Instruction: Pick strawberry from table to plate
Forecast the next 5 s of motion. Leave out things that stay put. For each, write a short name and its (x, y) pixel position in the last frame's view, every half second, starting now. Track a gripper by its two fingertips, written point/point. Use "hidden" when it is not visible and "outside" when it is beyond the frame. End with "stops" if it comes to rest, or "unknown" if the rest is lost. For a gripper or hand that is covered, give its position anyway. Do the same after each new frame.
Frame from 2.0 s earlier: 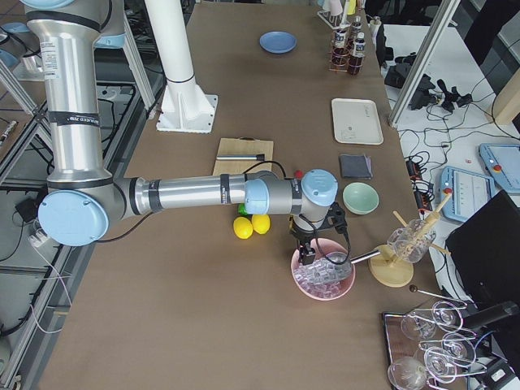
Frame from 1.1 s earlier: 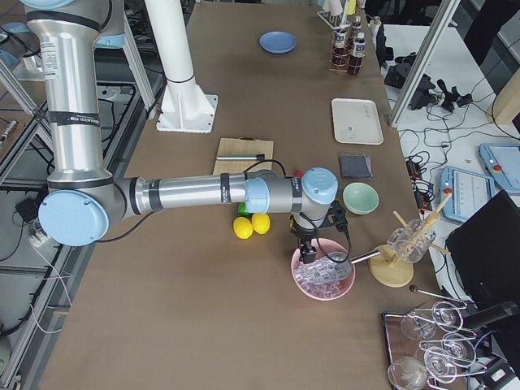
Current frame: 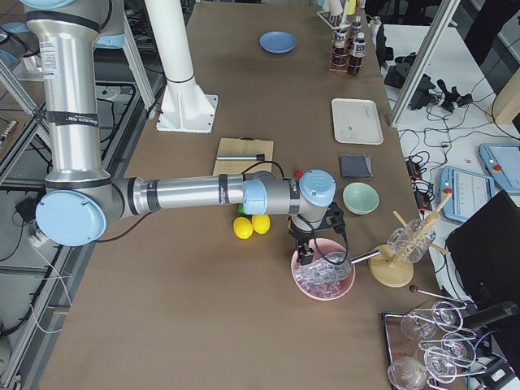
robot's left gripper: outside/(288, 0) outside outside/(289, 1) (289, 5)/(287, 10) (288, 20)/(286, 26) (286, 28)/(285, 34) (284, 32)/(283, 36) (283, 32)/(282, 37) (282, 33)/(281, 37) (281, 37)/(281, 37) (285, 38)/(285, 39)
robot's right gripper: (292, 234)/(300, 260) (290, 234)/(298, 260) (290, 233)/(298, 259) (291, 231)/(299, 257) (291, 225)/(299, 252) (290, 224)/(298, 250) (289, 224)/(297, 250) (290, 222)/(297, 249) (290, 221)/(298, 247) stops

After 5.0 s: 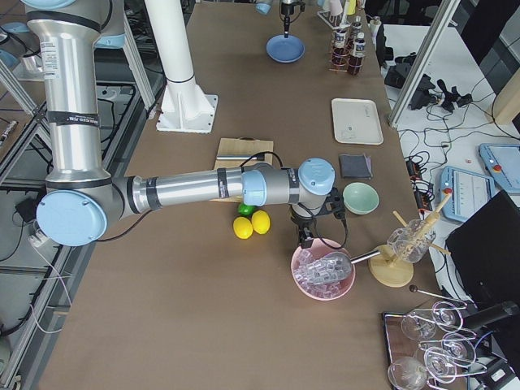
red strawberry: hidden hidden (298, 175) hidden hidden hidden (302, 158) (296, 143) (287, 121) hidden hidden
blue plate: (285, 49) (288, 62) (287, 77) (279, 93) (273, 105) (272, 109) (271, 113) stops
robot's left gripper: (286, 39)/(286, 39) (289, 48)/(289, 49) (283, 69)/(284, 69) (272, 87)/(273, 87) (269, 94)/(269, 94) (267, 97)/(267, 97) (266, 93)/(270, 98) (272, 85)/(276, 90) (281, 69)/(283, 75) (291, 54)/(292, 61) (292, 51)/(293, 57)
robot's right gripper: (293, 217)/(300, 243) (302, 188)/(307, 211) (301, 165)/(304, 185) (295, 157)/(298, 174) (297, 164)/(300, 179) (297, 169)/(300, 181) (299, 166)/(300, 171) (298, 139)/(299, 145) (285, 116)/(285, 122) (270, 114)/(270, 119) (268, 113)/(268, 120)

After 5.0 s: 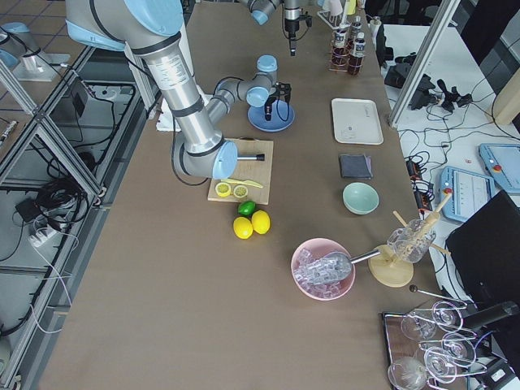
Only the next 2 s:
robot's left gripper: (292, 50)/(293, 57) (296, 36)/(295, 42) (302, 11)/(300, 17) outside/(297, 2) outside
robot's right gripper: (268, 113)/(268, 120) (285, 114)/(286, 130) (300, 164)/(306, 183) (299, 222)/(309, 247) (293, 246)/(304, 272)

